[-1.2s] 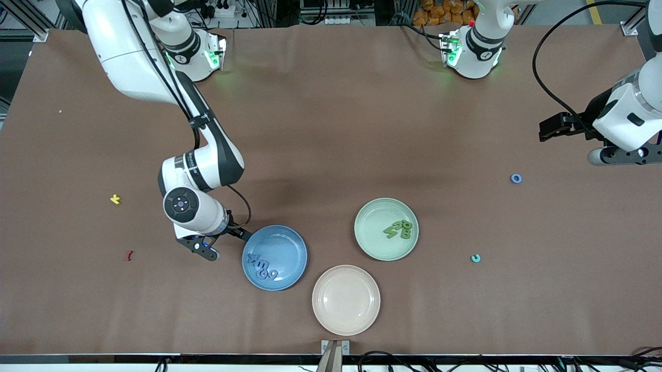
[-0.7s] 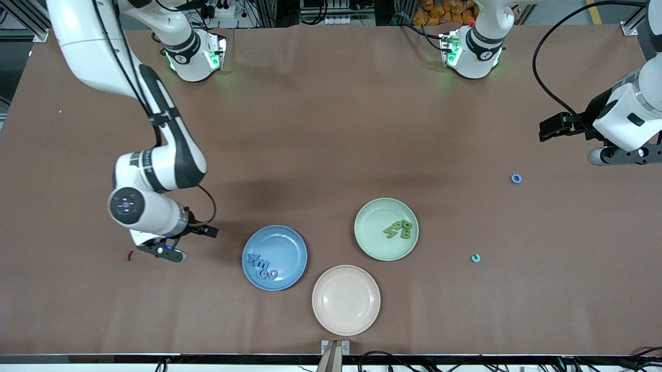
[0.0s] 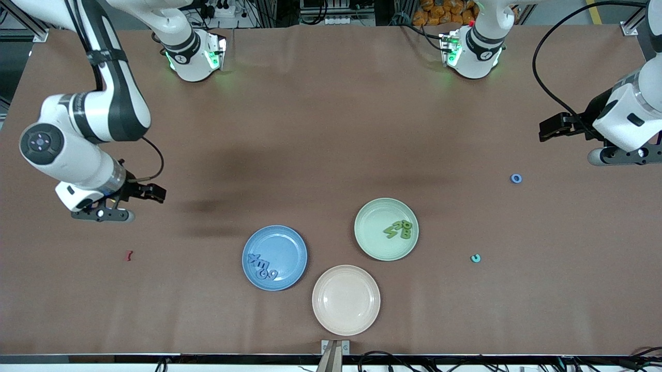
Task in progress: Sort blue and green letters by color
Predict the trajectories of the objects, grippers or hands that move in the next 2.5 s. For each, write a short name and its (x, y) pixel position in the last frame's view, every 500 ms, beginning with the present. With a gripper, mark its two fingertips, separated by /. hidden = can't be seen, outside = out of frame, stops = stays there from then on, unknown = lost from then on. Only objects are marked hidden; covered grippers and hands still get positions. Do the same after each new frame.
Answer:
robot's right gripper: (129, 198)/(161, 199) (116, 186)/(149, 186) (83, 169)/(121, 169) (43, 150)/(84, 148) (15, 132)/(61, 129) (15, 133)/(61, 130)

